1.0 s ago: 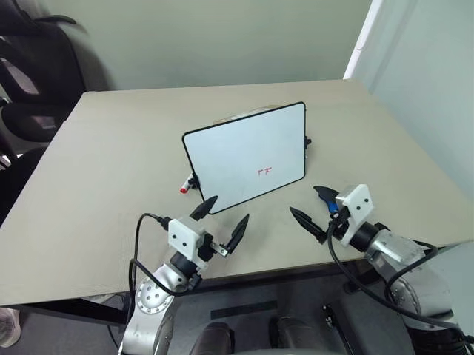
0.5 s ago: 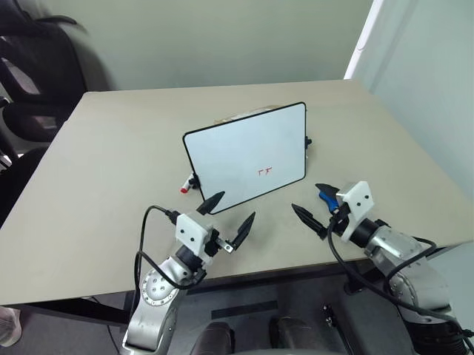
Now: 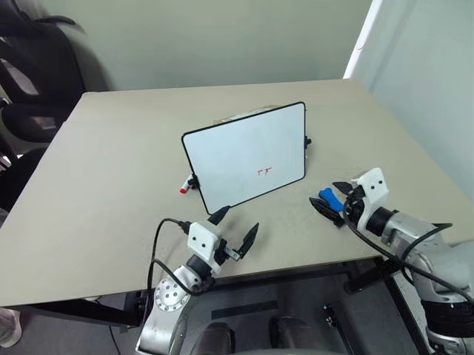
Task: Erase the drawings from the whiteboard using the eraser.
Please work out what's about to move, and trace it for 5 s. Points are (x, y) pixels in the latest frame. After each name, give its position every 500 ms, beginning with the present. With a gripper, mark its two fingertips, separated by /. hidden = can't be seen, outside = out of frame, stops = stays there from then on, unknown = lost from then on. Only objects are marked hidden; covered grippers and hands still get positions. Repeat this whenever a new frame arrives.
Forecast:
blue eraser: (331, 200) (331, 200) (332, 202) (315, 192) (277, 171) (273, 168) (269, 164) (267, 166) (264, 168) (263, 175) (260, 171)
right gripper: (309, 197)/(332, 183) (316, 200)/(337, 190) (323, 201)/(336, 194) (310, 192)/(320, 186) (272, 172)/(281, 166) (268, 169)/(278, 163) (264, 165)/(274, 159) (262, 167)/(271, 161) (259, 169)/(269, 163) (258, 175)/(268, 169) (255, 172)/(264, 166)

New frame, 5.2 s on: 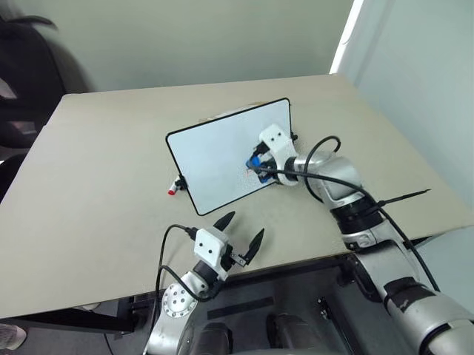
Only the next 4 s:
blue eraser: (258, 169) (258, 173) (256, 170) (258, 185) (263, 181) (265, 174) (286, 160) (321, 178) (333, 197)
right gripper: (253, 170)/(263, 164) (253, 174)/(263, 168) (251, 172)/(260, 165) (253, 187)/(263, 180) (257, 182)/(267, 176) (260, 175)/(270, 168) (280, 161)/(291, 155) (315, 177)/(326, 172) (325, 194)/(336, 189)

